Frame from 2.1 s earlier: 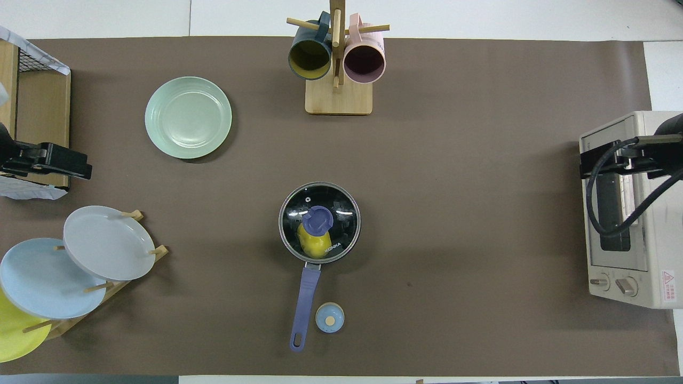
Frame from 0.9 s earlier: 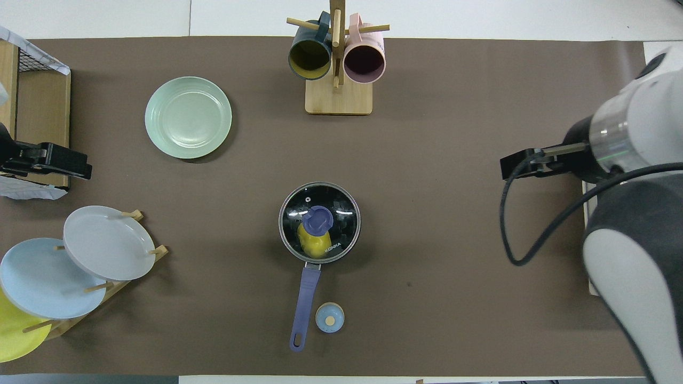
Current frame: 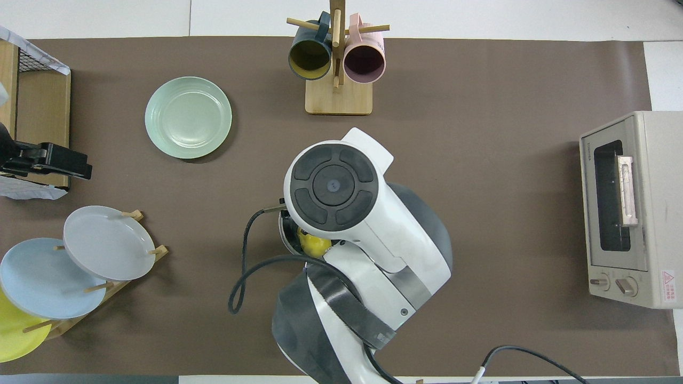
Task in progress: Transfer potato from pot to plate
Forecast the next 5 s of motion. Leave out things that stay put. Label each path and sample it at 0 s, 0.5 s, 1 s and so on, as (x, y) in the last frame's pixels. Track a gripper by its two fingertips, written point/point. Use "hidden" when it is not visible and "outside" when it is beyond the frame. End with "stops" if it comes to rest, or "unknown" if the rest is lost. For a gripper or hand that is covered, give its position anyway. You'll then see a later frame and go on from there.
glass lid with blue knob: (319, 222) (319, 222) (319, 222) (319, 222) (319, 222) (322, 217) (378, 184) (460, 170) (502, 173) (511, 182) (511, 186)
robot's left gripper: (84, 171)/(24, 169) (84, 171)/(24, 169) (84, 171)/(24, 169) (84, 171)/(24, 169) (84, 171)/(24, 169) (84, 171)/(24, 169) (84, 171)/(24, 169) (84, 171)/(24, 169) (87, 173)/(27, 171) (154, 207)/(97, 198) (270, 233)/(219, 229)
robot's right gripper: (347, 201)/(298, 208) (329, 212)/(286, 223) (334, 214)/(293, 223) (338, 212)/(296, 221) (336, 213)/(302, 220) (332, 210)/(303, 216) (376, 172)/(344, 178) (474, 158)/(445, 166) (525, 156)/(498, 166) (528, 170)/(503, 179) (536, 169)/(499, 182)

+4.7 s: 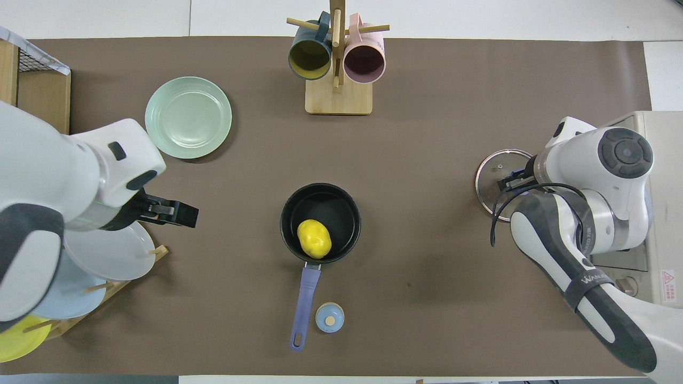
yellow potato: (314, 238) (314, 238) (314, 238) hidden hidden hidden hidden hidden (234, 163) (187, 136) (175, 120)
robot's left gripper: (188, 218)/(132, 209) (300, 235)/(252, 233) (334, 224)/(292, 229) (339, 229)/(299, 236) (343, 235)/(304, 240) (344, 239)/(307, 243) (338, 234)/(313, 237) (329, 225)/(304, 229) (277, 180)/(247, 186) (179, 125)/(150, 128) (185, 117)/(161, 118)
robot's right gripper: (528, 172)/(502, 182) (540, 165)/(502, 178) (598, 152)/(547, 164) (650, 167)/(592, 176) (633, 174)/(575, 181) (633, 175)/(575, 181) (640, 175)/(582, 180) (642, 175)/(583, 180) (649, 175)/(590, 178) (662, 176)/(604, 177) (655, 175)/(597, 177)

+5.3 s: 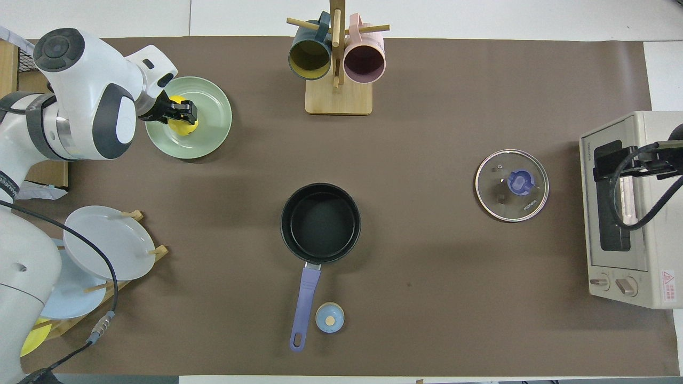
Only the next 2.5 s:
yellow potato: (181, 116) (188, 113) (191, 107) stops
robot's left gripper: (189, 119)/(165, 119) (184, 107)/(144, 105) (109, 113)/(56, 119) (94, 173)/(37, 179) (90, 178)/(32, 183) (90, 178)/(29, 181)

